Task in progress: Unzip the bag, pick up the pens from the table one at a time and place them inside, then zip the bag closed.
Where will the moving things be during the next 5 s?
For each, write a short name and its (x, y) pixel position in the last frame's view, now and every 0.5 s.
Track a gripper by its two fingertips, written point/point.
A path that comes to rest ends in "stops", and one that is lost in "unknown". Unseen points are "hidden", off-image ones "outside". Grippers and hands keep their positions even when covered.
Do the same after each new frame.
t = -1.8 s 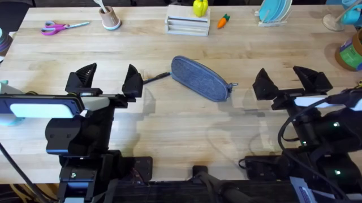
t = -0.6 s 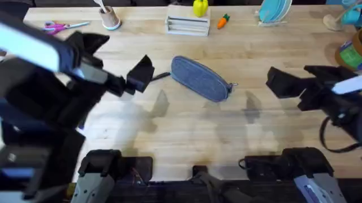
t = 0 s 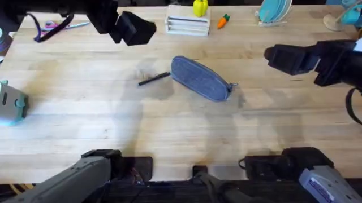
robot's left gripper: outside/(156, 21) (158, 4)/(161, 41) (182, 37)/(179, 64) (187, 44)/(183, 70) (186, 49)/(183, 73) (184, 61)/(184, 61) stops
robot's right gripper: (269, 48)/(298, 48) (267, 48)/(295, 49) (267, 48)/(295, 49) (267, 48)/(295, 49) (267, 48)/(295, 49) (267, 48)/(295, 50) (250, 74)/(272, 79) (235, 79)/(253, 97) (235, 68)/(248, 92) (229, 69)/(242, 90) (228, 81)/(234, 89)

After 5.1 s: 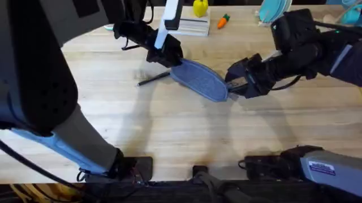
blue denim zipper pouch: (200, 80) (200, 80) (200, 80) (201, 78) (201, 77) (201, 75) (202, 72) stops
robot's left gripper: (184, 61)/(184, 61) (184, 61)/(184, 61) (184, 61)/(184, 61) (185, 61)/(184, 61) (184, 61)/(184, 61) (184, 60)/(184, 60) (184, 60)/(184, 60) (184, 60)/(184, 60) (184, 60)/(184, 60) (184, 58)/(184, 62) (187, 47)/(183, 71)
robot's right gripper: (229, 82)/(233, 89) (231, 85)/(232, 86) (233, 84)/(234, 84) (235, 77)/(235, 77) (229, 72)/(229, 72) (226, 57)/(226, 58) (207, 48)/(208, 48) (181, 47)/(181, 47) (173, 42)/(194, 52) (209, 44)/(234, 44) (207, 51)/(230, 45)

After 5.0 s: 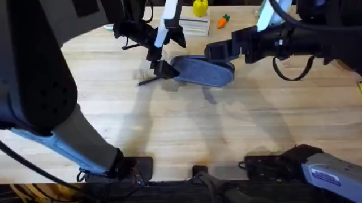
robot's left gripper: (187, 47)/(183, 71) (155, 18)/(157, 51) (143, 22)/(148, 54) (143, 22)/(148, 54) (143, 22)/(148, 54) (143, 22)/(148, 54) (142, 28)/(145, 59) (152, 51)/(152, 78) (150, 62)/(155, 81) (156, 70)/(161, 87) (156, 70)/(161, 87)
robot's right gripper: (207, 51)/(230, 45) (210, 58)/(231, 43) (216, 57)/(216, 57) (211, 60)/(212, 60) (204, 65)/(204, 65) (199, 78)/(208, 59) (204, 66)/(218, 44) (253, 15)/outside (270, 8)/outside (270, 7)/outside (272, 2)/outside

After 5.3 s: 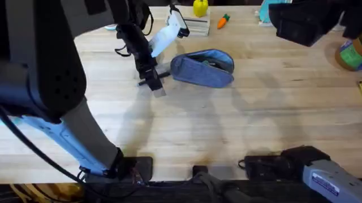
black pen with blue end: (154, 79) (154, 79) (154, 79) (154, 78) (153, 76) (157, 72) (178, 50) (203, 37) (233, 54) (218, 62) (206, 66)
robot's left gripper: (156, 69)/(161, 87) (157, 68)/(164, 87) (156, 69)/(164, 88) (158, 74)/(162, 83) (160, 77)/(160, 77) (159, 76)/(159, 76) (163, 39)/(163, 39) (215, 35)/(215, 35) (245, 55)/(245, 55) (224, 62)/(224, 62) (212, 65)/(212, 65)
robot's right gripper: (272, 1)/outside (272, 1)/outside (272, 2)/outside (272, 2)/outside (272, 2)/outside outside outside (292, 22)/outside (291, 26)/outside stops

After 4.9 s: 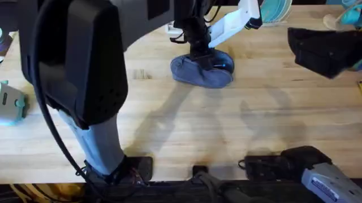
robot's left gripper: (212, 66)/(212, 66) (211, 55)/(212, 76) (210, 53)/(211, 75) (174, 30)/(174, 57) (162, 27)/(157, 56) (160, 35)/(156, 59) (163, 39)/(158, 61) (163, 37)/(159, 59) (160, 36)/(155, 59) stops
robot's right gripper: (291, 25)/outside (291, 26)/outside (291, 26)/outside (289, 30)/outside (284, 11)/(313, 20) (205, 36)/(235, 42) (163, 58)/(190, 64) (157, 57)/(182, 68) (166, 53)/(187, 66) (172, 59)/(182, 65) (178, 62)/(179, 62)

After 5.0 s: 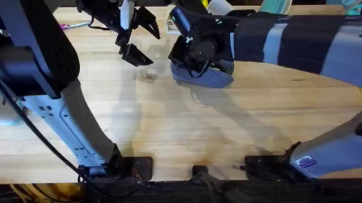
robot's left gripper: (160, 37)/(155, 60) (160, 37)/(155, 60) (162, 36)/(157, 59) (176, 46)/(170, 66) (183, 48)/(178, 67) (185, 52)/(183, 61) (183, 57)/(183, 57) (186, 57)/(186, 57) (190, 57)/(190, 57) stops
robot's right gripper: (178, 62)/(179, 62) (175, 59)/(175, 59) (177, 46)/(177, 46) (179, 45)/(179, 45) (180, 47)/(180, 47) (180, 47)/(180, 47) (183, 46)/(183, 46) (208, 57)/(209, 57) (241, 59)/(241, 59) (255, 61)/(255, 61) (248, 79)/(249, 79)

